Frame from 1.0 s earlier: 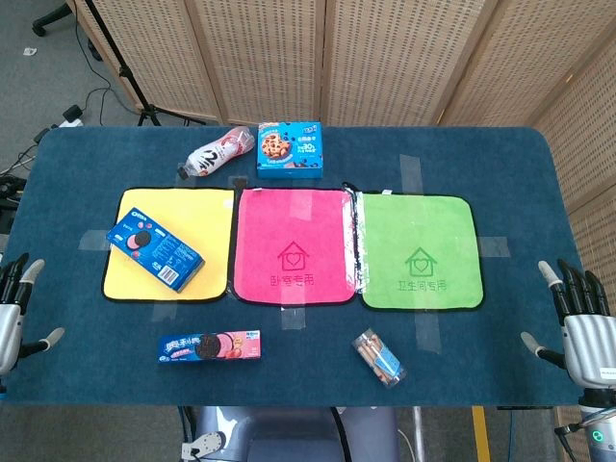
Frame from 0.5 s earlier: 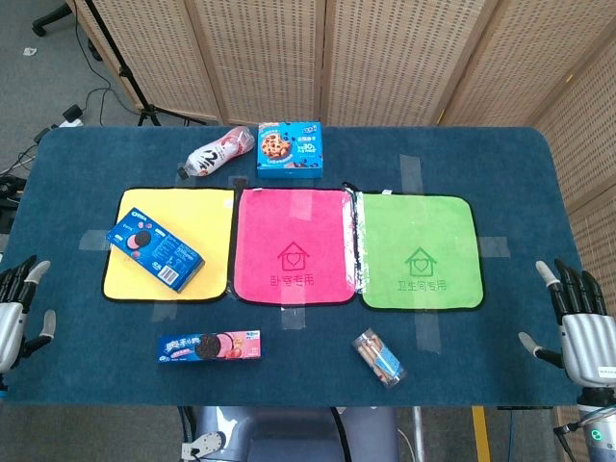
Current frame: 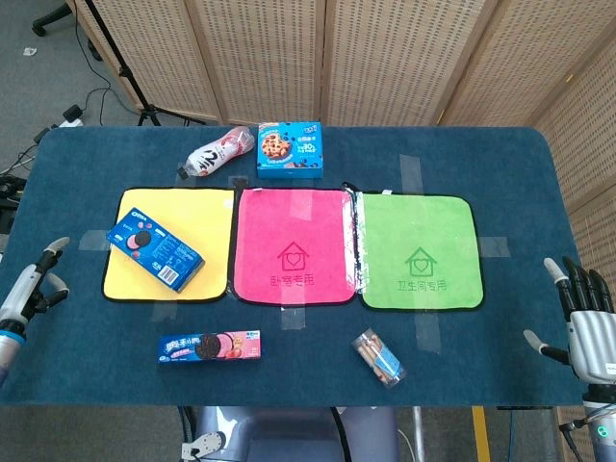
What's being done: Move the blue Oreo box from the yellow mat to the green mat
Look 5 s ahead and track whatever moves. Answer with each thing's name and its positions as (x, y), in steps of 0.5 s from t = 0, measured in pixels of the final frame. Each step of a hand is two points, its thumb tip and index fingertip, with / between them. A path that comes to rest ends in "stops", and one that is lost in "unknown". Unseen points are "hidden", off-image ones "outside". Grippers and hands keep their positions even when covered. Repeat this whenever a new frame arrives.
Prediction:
blue Oreo box: (155, 249) (155, 249) (158, 250) (176, 254) (204, 256) (223, 255) (243, 257) (250, 263) stops
left hand: (50, 276)/(67, 240) (69, 247)/(81, 217) (91, 248)/(101, 219) (126, 250)/(134, 221) (166, 245)/(172, 214) (203, 235)/(211, 203) (244, 229)/(255, 199) (259, 227)/(271, 195) (225, 255)/(220, 186) (184, 272)/(197, 210) (178, 283)/(197, 228)
right hand: (526, 332)/(547, 260) (530, 328)/(553, 257) (530, 329)/(553, 257) (530, 330)/(552, 258) (531, 330)/(553, 258) (533, 328)/(557, 256) (538, 325)/(564, 254) (539, 326)/(564, 254) (528, 330)/(550, 258) stops

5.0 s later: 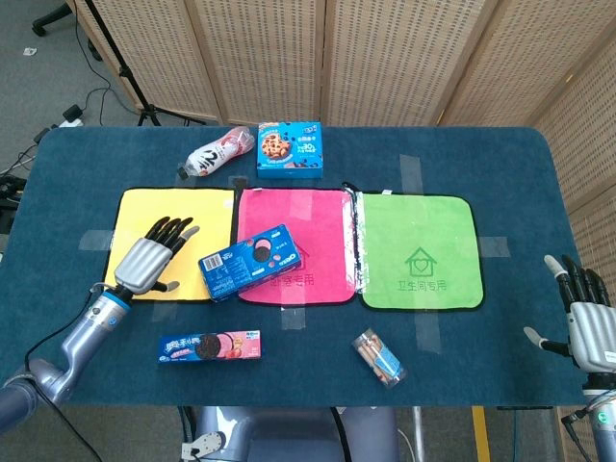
blue Oreo box: (250, 263) (271, 257) (319, 253) (321, 253) (321, 253) (321, 253) (321, 253) (321, 253) (359, 244) (416, 236) (431, 235)
left hand: (178, 283)/(197, 228) (225, 266)/(243, 211) (265, 265)/(292, 207) (197, 247)/(216, 184) (74, 272)/(64, 200) (37, 287)/(7, 215) (40, 287)/(13, 214) (43, 286)/(16, 213) (46, 285)/(22, 213) (53, 286)/(32, 214) (58, 292)/(36, 219)
right hand: (526, 328)/(547, 257) (524, 329)/(543, 258) (524, 329)/(543, 258) (507, 314)/(519, 241) (438, 296)/(415, 224) (320, 282)/(286, 254) (276, 281)/(245, 261) (277, 278)/(253, 269) (316, 269)/(303, 250) (374, 261)/(362, 241) (399, 262)/(377, 237)

